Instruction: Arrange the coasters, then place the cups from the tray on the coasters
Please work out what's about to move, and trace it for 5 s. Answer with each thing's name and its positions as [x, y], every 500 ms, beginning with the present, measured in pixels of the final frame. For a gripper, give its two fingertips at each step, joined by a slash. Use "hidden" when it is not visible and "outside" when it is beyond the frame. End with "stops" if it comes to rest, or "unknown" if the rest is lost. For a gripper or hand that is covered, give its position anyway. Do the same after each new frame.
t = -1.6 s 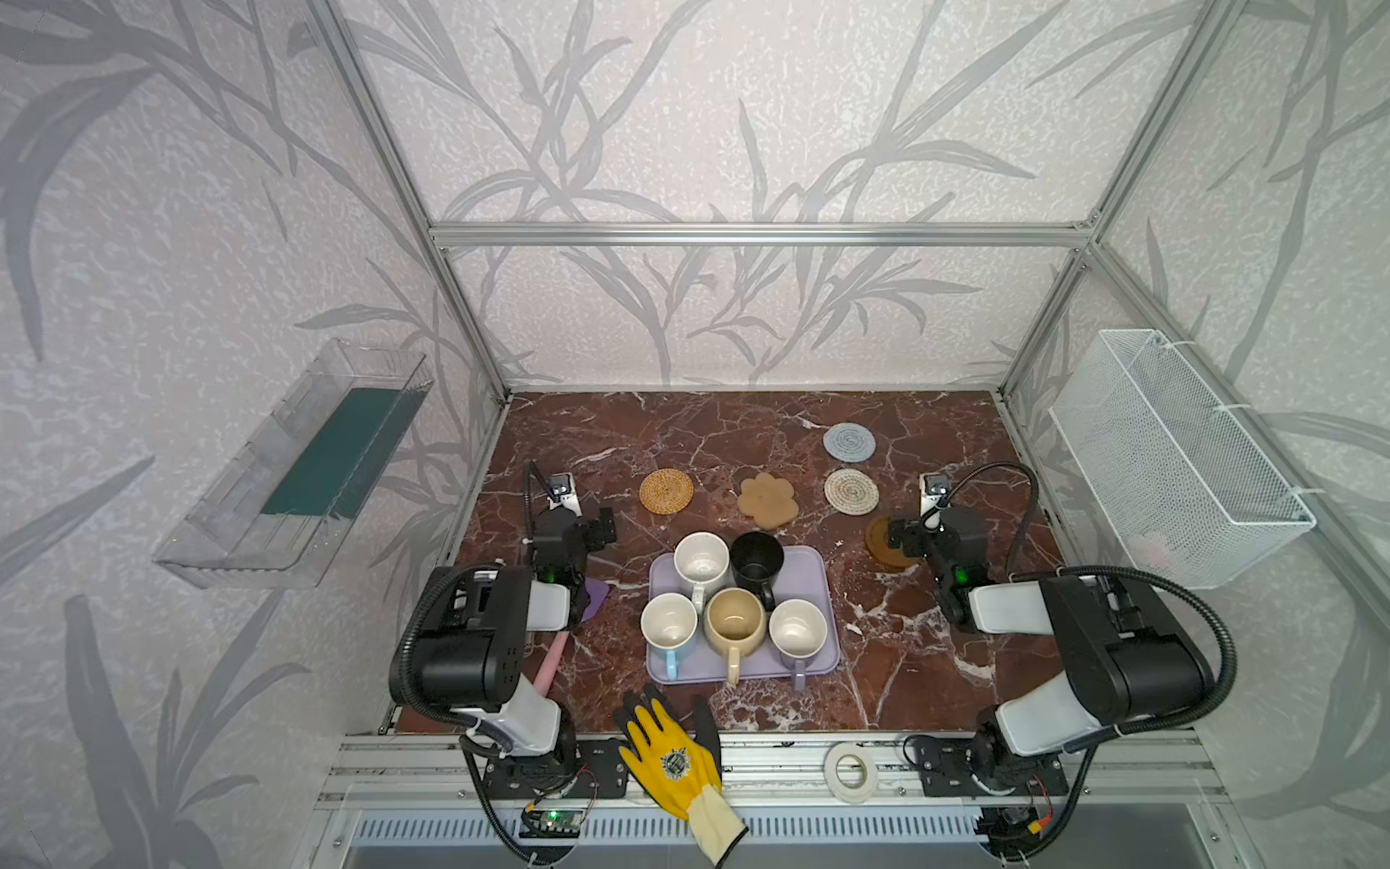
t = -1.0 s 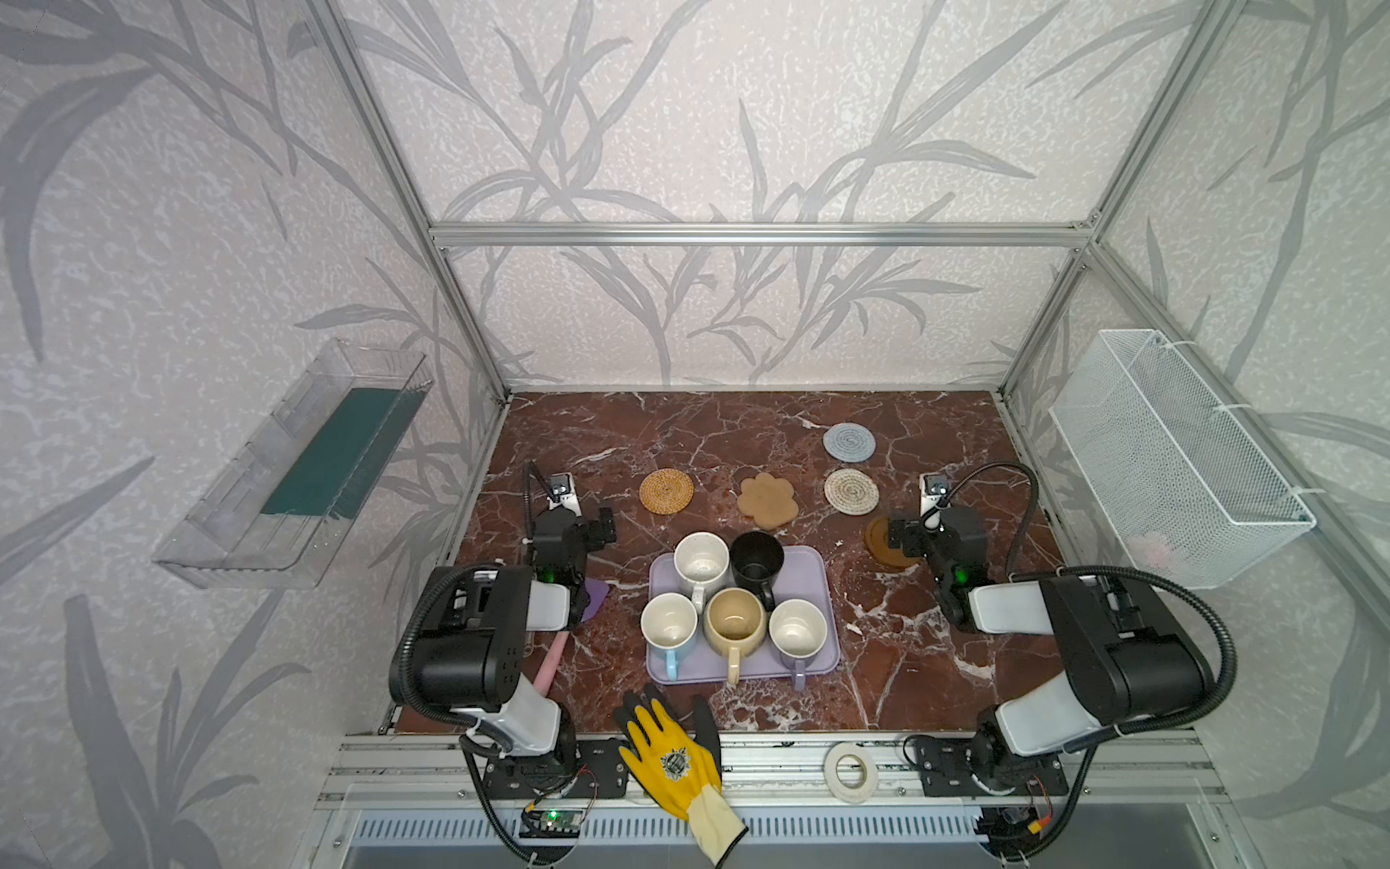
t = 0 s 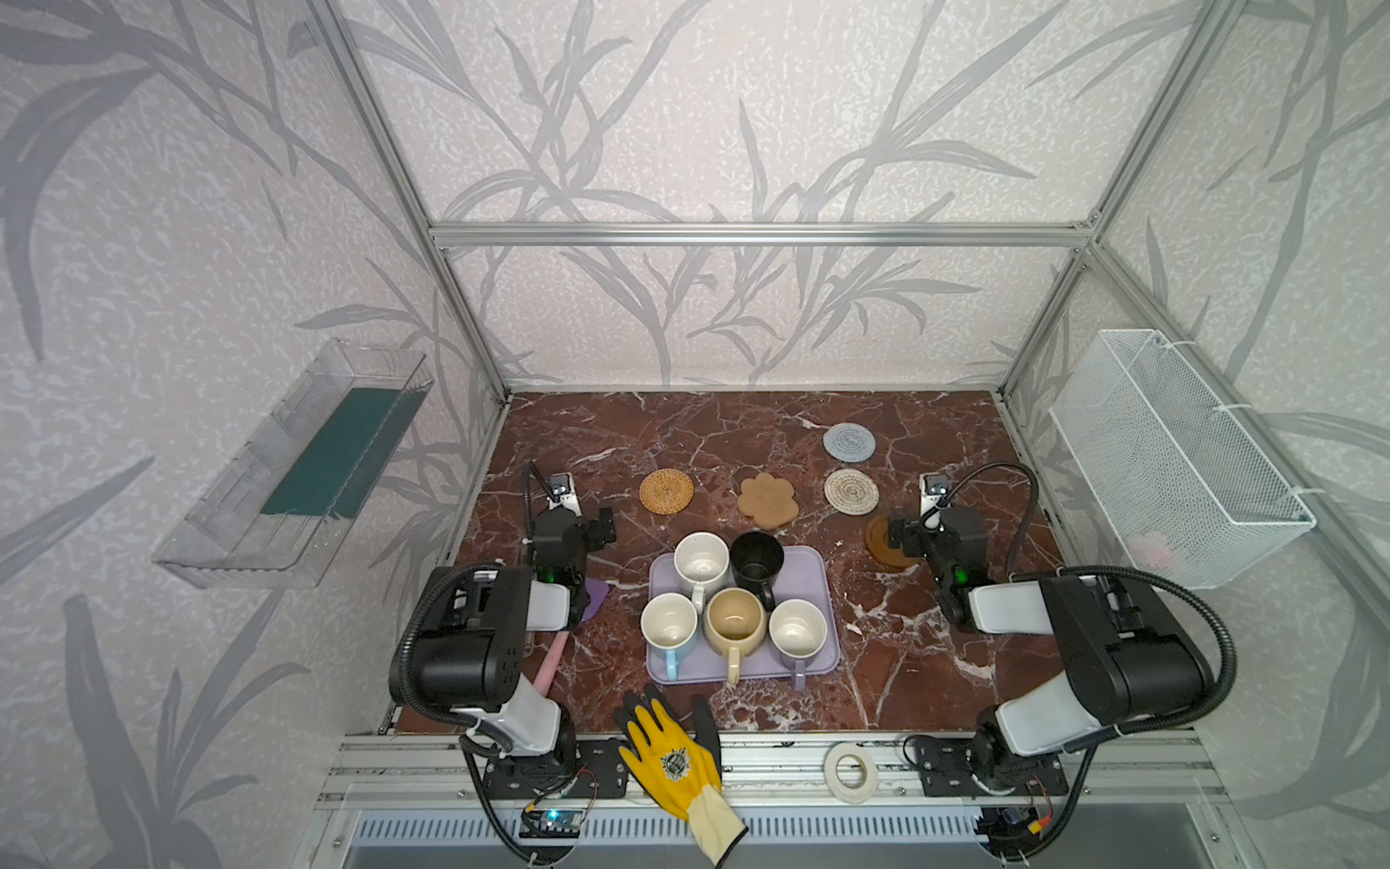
round woven straw coaster: [667, 491] [667, 491] [667, 491] [667, 491] [667, 491] [667, 491] [667, 491] [655, 493] [641, 496] stops
robot's left gripper: [547, 510]/[600, 503] [546, 512]/[599, 505] [525, 495]/[582, 482] [559, 473]/[607, 452] [607, 470]/[655, 454] [629, 481]/[667, 474] [630, 495]/[660, 492] [616, 499]/[642, 496] [597, 503]/[624, 499] [593, 484]/[629, 478] [675, 456]/[721, 451]
robot's right gripper: [894, 509]/[947, 506] [896, 506]/[949, 503] [910, 490]/[967, 495] [892, 484]/[941, 497] [824, 479]/[871, 485] [799, 487]/[844, 491] [793, 492]/[836, 496] [793, 494]/[836, 497] [794, 497]/[837, 501] [795, 501]/[839, 505] [804, 505]/[847, 509]

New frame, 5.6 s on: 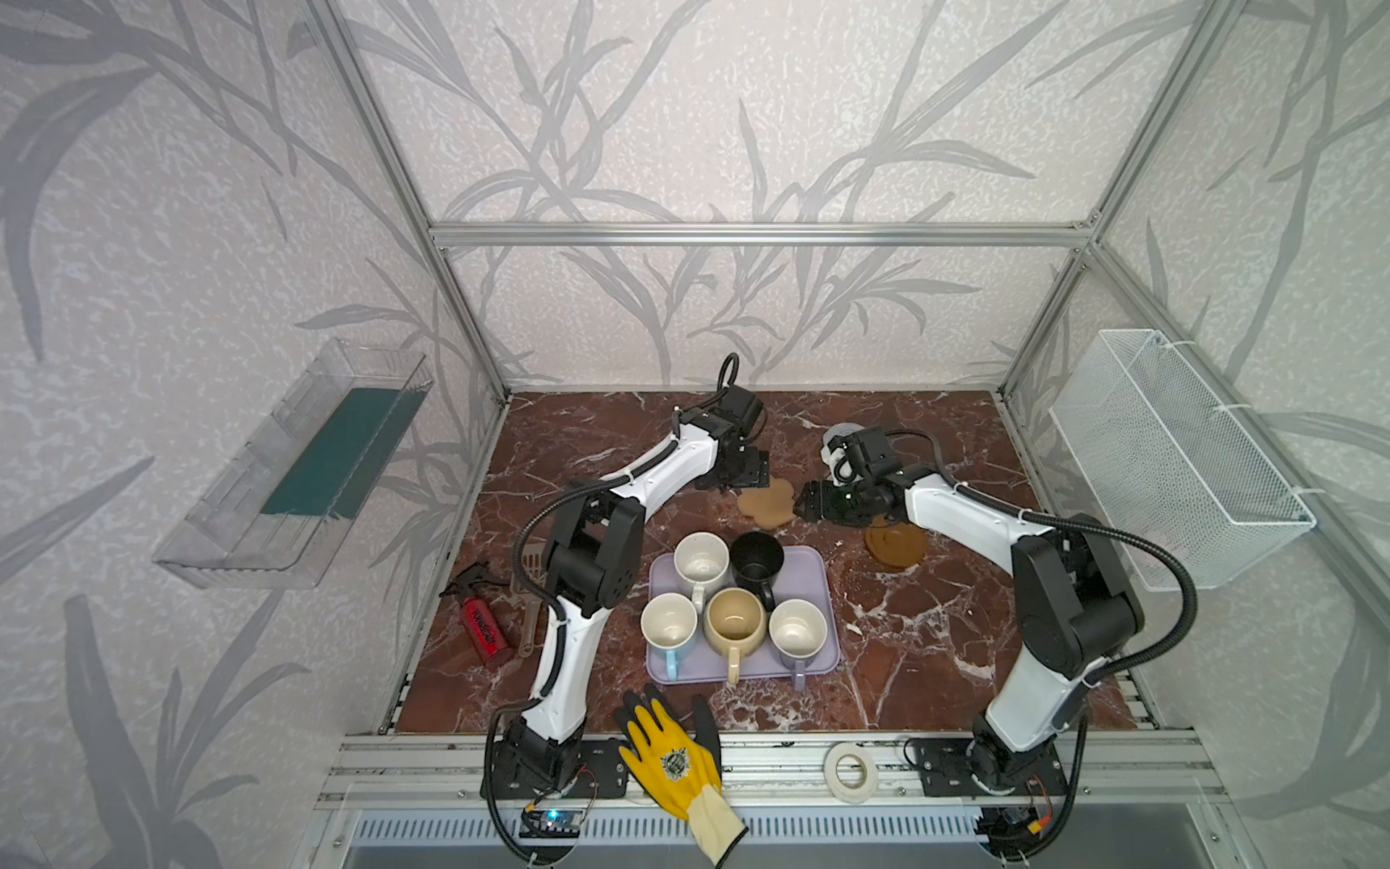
flower-shaped cork coaster: [767, 500] [767, 500] [753, 500] [723, 499] [704, 497] stops
robot's left gripper: [717, 481]/[762, 479] [728, 488]/[762, 490] [723, 487]/[747, 490] [679, 487]/[701, 490] [672, 484]/[694, 487] [670, 467]/[695, 469] [663, 435]/[718, 430] [704, 451]/[757, 440] [722, 457]/[772, 452] stops
robot's right gripper: [793, 510]/[826, 515] [793, 514]/[822, 519] [790, 508]/[819, 514] [789, 507]/[818, 512] [787, 506]/[816, 511] [783, 493]/[818, 497] [804, 480]/[849, 482] [835, 475]/[875, 477] [832, 491]/[862, 490] [820, 503]/[846, 500] [780, 506]/[802, 504]

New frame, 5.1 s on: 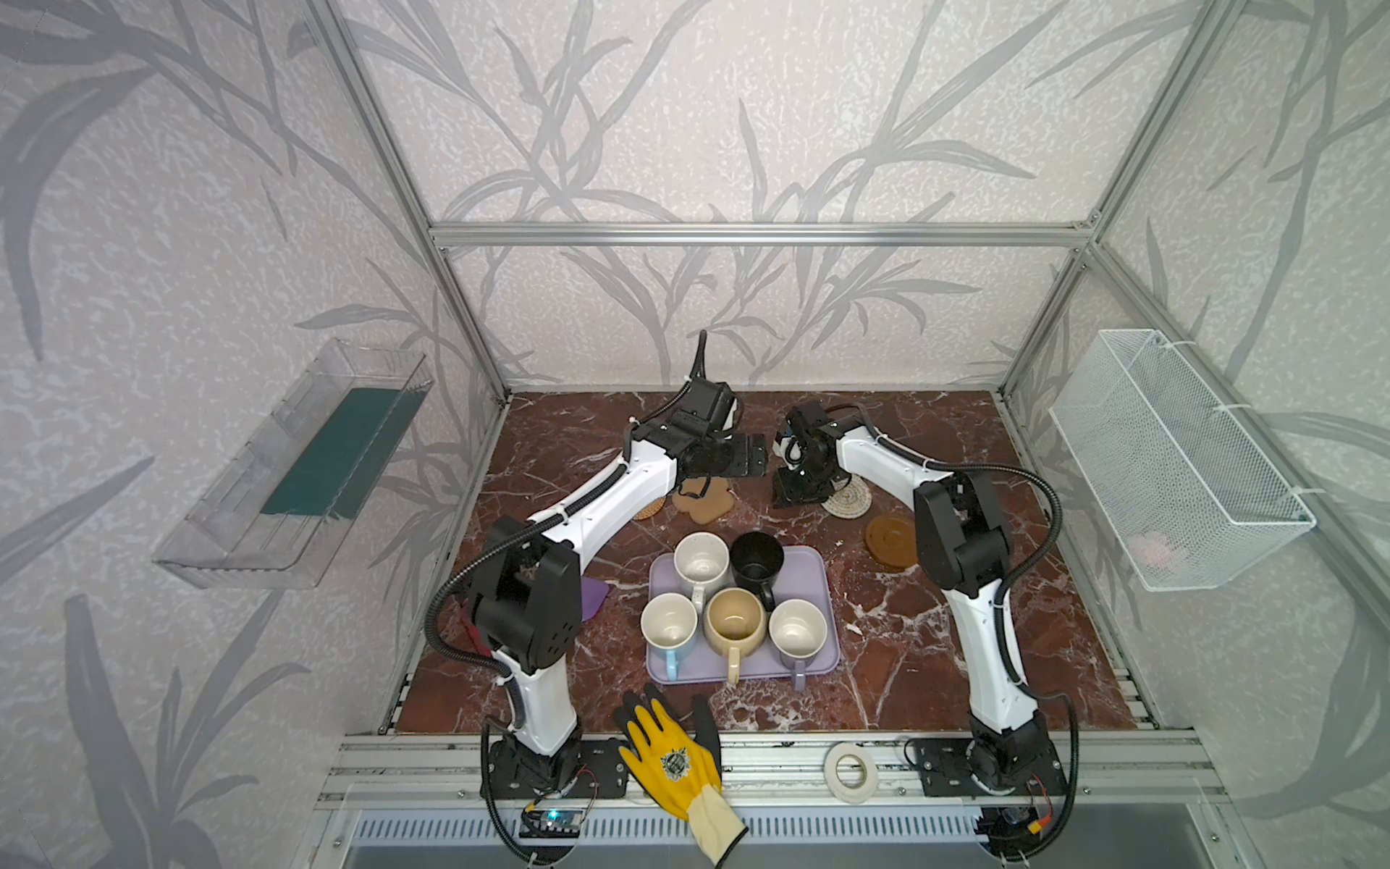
round cream patterned coaster: [845, 495] [845, 495] [836, 495] [784, 500] stops
robot's right gripper: [772, 506]/[794, 503] [828, 491]/[856, 492] [811, 496]/[836, 495] [764, 503]/[788, 499] [758, 496]/[781, 494] [752, 457]/[779, 454] [780, 451]/[829, 445] [832, 442]/[861, 442] [829, 437]/[851, 437] [829, 445]/[849, 444] [830, 473]/[848, 473]

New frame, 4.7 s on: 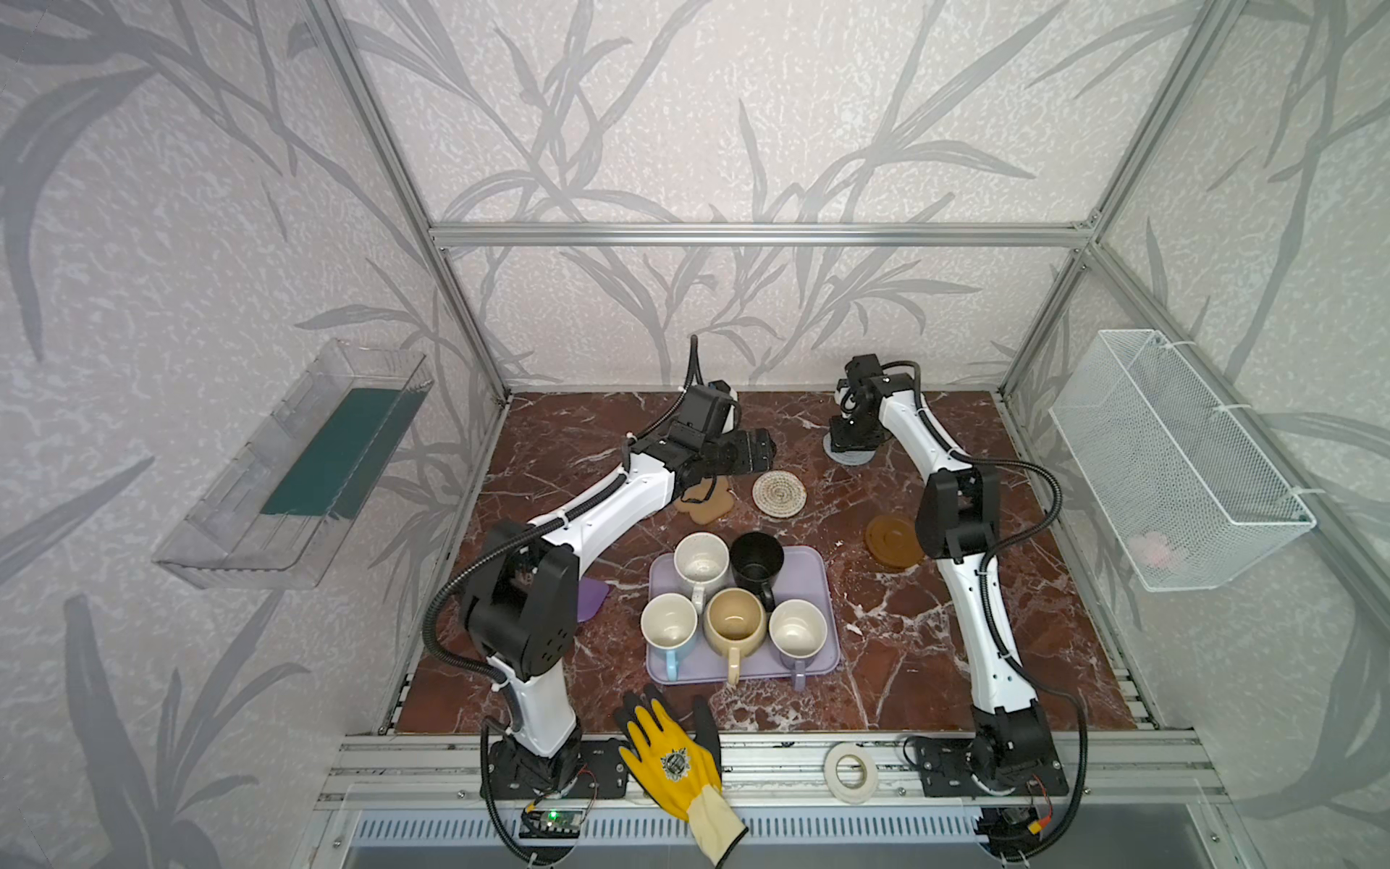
round blue-grey coaster: [849, 445] [841, 480] stops
round brown wooden coaster: [895, 539] [895, 539] [895, 539] [895, 539] [895, 539] [895, 539] [895, 539] [896, 535] [900, 518] [901, 498] [901, 491]
robot's left gripper: [729, 454]/[776, 449] [726, 460]/[773, 454] [728, 461]/[776, 456] [738, 461]/[784, 456] [773, 464]/[814, 464] [800, 473]/[841, 488] [801, 478]/[842, 496] [799, 476]/[841, 495] [797, 474]/[840, 492] stops
robot's right gripper: [831, 450]/[849, 449] [822, 485]/[840, 484] [819, 492]/[837, 491] [816, 478]/[839, 476] [827, 485]/[873, 481] [879, 536]/[924, 537] [895, 541]/[928, 543] [901, 542]/[927, 544] [910, 521]/[932, 525] [910, 499]/[931, 502] [910, 489]/[931, 492]

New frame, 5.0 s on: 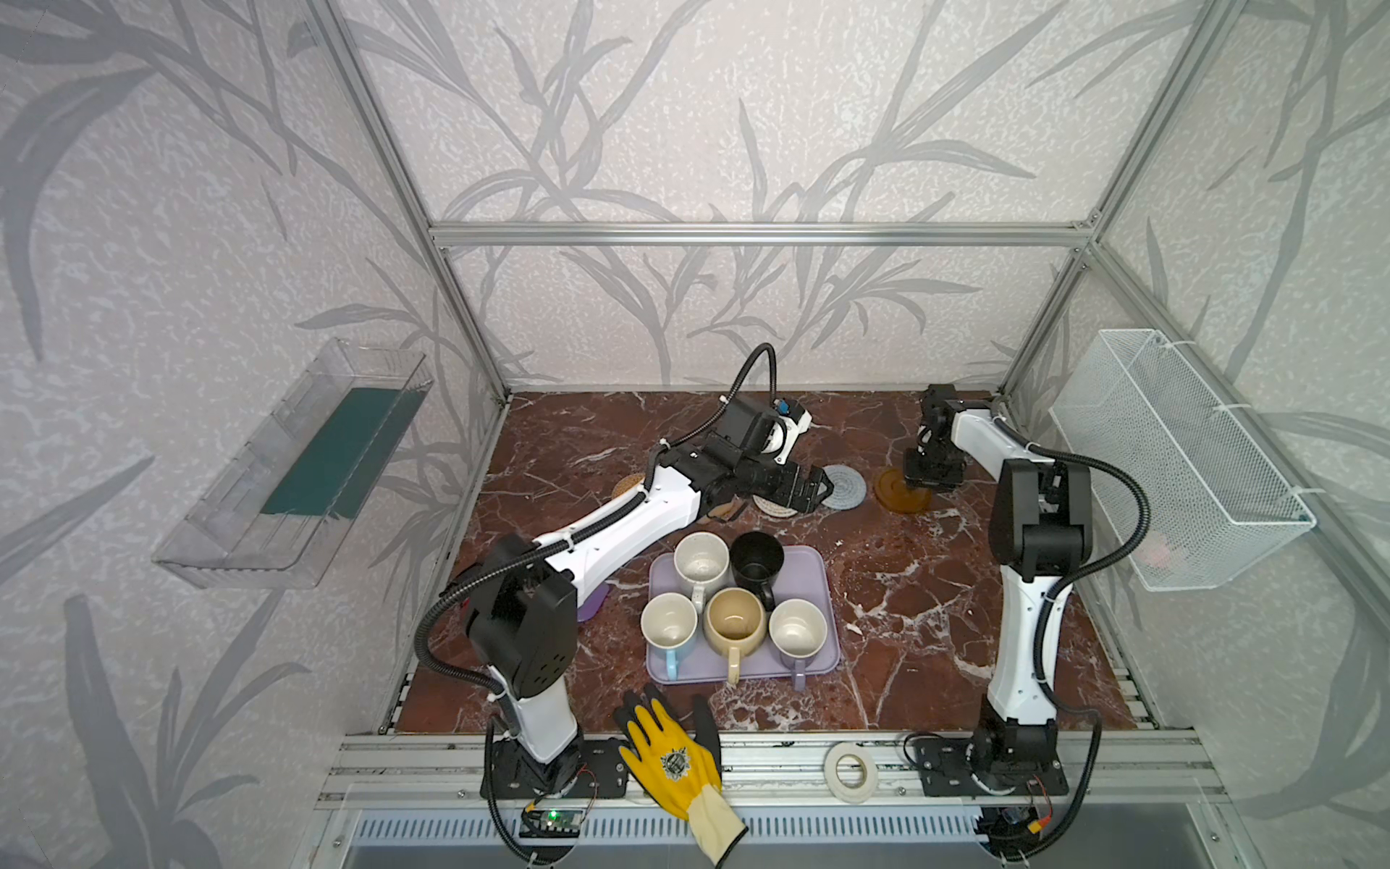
robot's left gripper: [788, 473]/[833, 491] [787, 472]/[833, 490] [784, 472]/[830, 489] [756, 461]/[810, 470] [705, 513]/[759, 519] [679, 556]/[724, 562] [685, 574]/[713, 578] [684, 588]/[706, 593] stops
robot's right gripper: [910, 489]/[931, 492] [909, 488]/[932, 491] [899, 476]/[942, 482] [874, 461]/[928, 462] [839, 515]/[888, 511] [815, 541]/[852, 532] [789, 565]/[832, 551] stops

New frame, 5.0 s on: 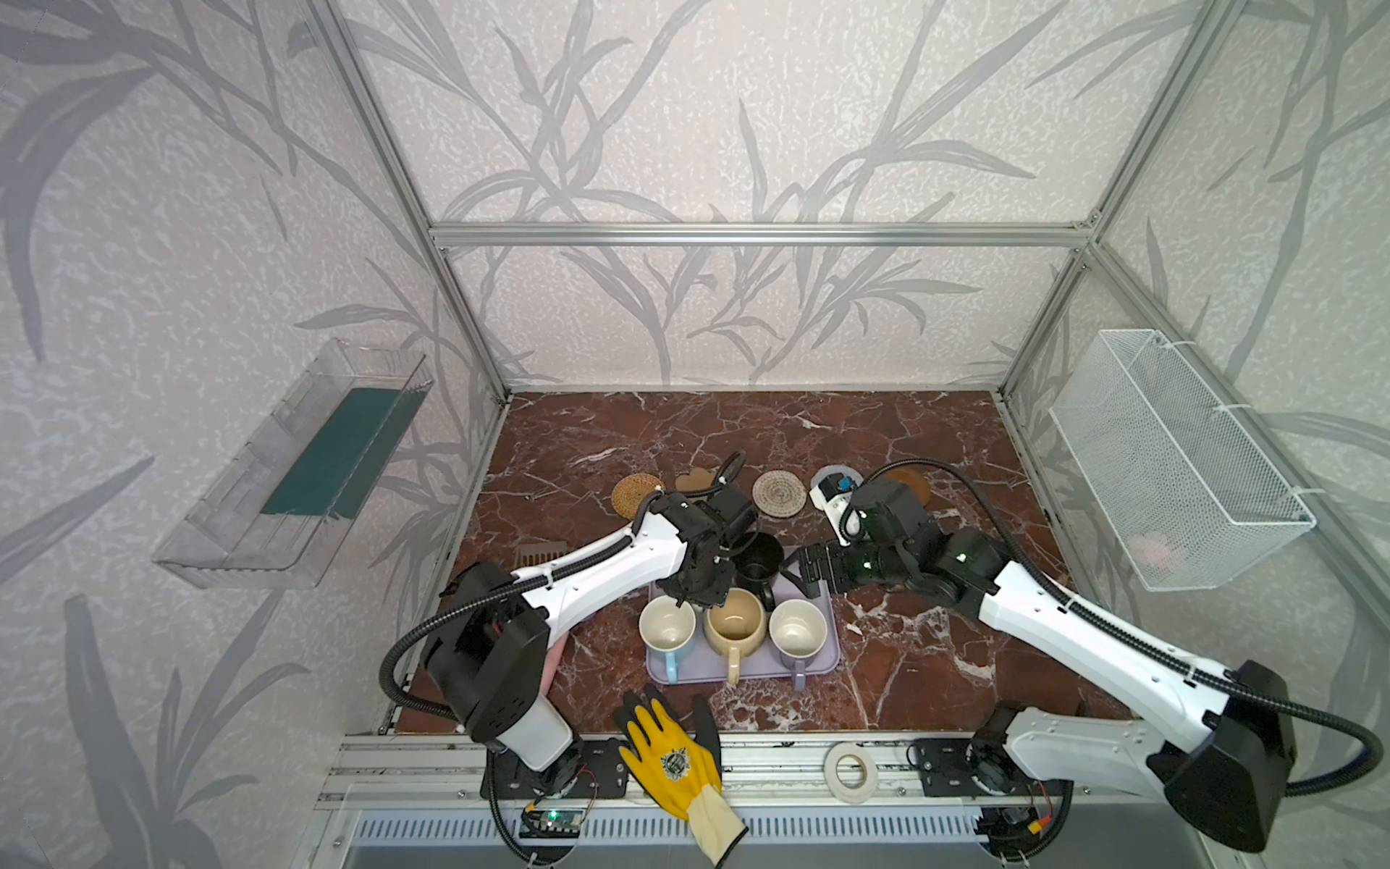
robot's left gripper: [692, 594]/[706, 598] [692, 594]/[707, 599] [689, 597]/[704, 602] [693, 598]/[703, 600] [692, 587]/[702, 590] [681, 573]/[691, 576] [662, 538]/[673, 540] [637, 501]/[648, 501] stops
robot's right gripper: [780, 570]/[825, 556] [780, 571]/[825, 558] [780, 570]/[826, 557] [781, 569]/[827, 557] [778, 569]/[822, 556] [764, 572]/[808, 555] [740, 548]/[784, 532] [691, 513]/[738, 501] [662, 493]/[706, 483] stops

